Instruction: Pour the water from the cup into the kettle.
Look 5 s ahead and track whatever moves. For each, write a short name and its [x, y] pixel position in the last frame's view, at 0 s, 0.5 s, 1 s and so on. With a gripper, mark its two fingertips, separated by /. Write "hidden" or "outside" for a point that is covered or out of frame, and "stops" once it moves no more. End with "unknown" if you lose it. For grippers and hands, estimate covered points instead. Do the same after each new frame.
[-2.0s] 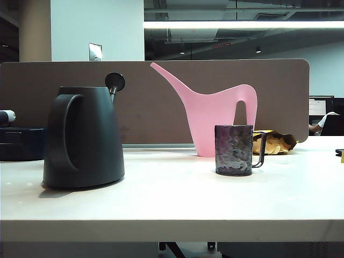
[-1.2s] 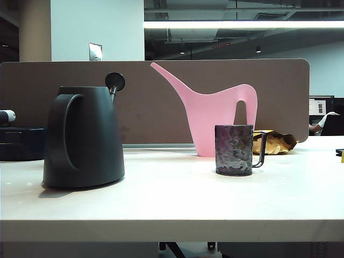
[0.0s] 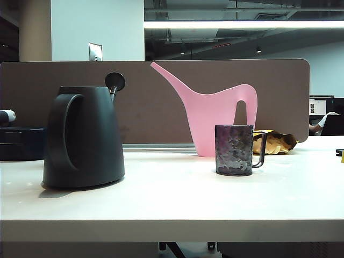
dark textured glass cup: [236, 150] [236, 150] [236, 150] [236, 150] [234, 150] [234, 145] [238, 108] [203, 57] [159, 37] [133, 51] [120, 62]
robot's right gripper: outside [288, 96]/[315, 104] [272, 137]/[302, 144] [261, 139]/[289, 145] [248, 148]/[273, 154] [251, 154]/[252, 154] [250, 122]/[252, 122] [215, 62]/[217, 62] [172, 33]/[174, 34] [142, 48]/[144, 48] [129, 47]/[130, 46]

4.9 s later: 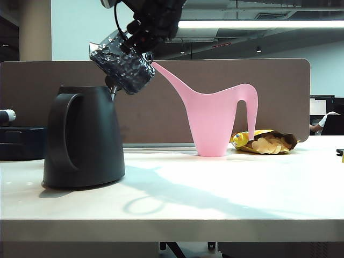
dark textured glass cup: [123, 62] [112, 63] [108, 62] [106, 61] [101, 62] [99, 62] [98, 62] [99, 62] [110, 40] [152, 17] [208, 0]
robot's right gripper: [133, 50]/[134, 49] [115, 47]/[116, 45] [104, 43]/[105, 41] [101, 41]/[101, 39] [89, 38]/[89, 36] [87, 38]/[86, 36] [86, 37]/[86, 35] [87, 37]/[87, 35] [97, 16]/[97, 14] outside outside

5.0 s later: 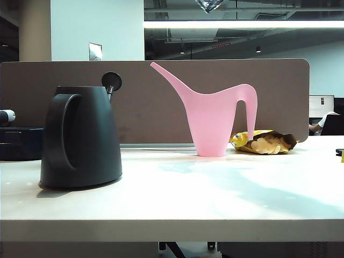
dark textured glass cup: [206, 0] [230, 0] [251, 37] [257, 87] [254, 119] [250, 146] [248, 149] stops
robot's right gripper: outside outside [278, 30]/[280, 30] [275, 91]/[276, 92] [269, 126]/[271, 126] [269, 150]/[270, 150] [269, 154]/[271, 155] [266, 153]/[277, 155] [271, 154]/[282, 155] [280, 128]/[292, 130] [330, 58]/[332, 58]

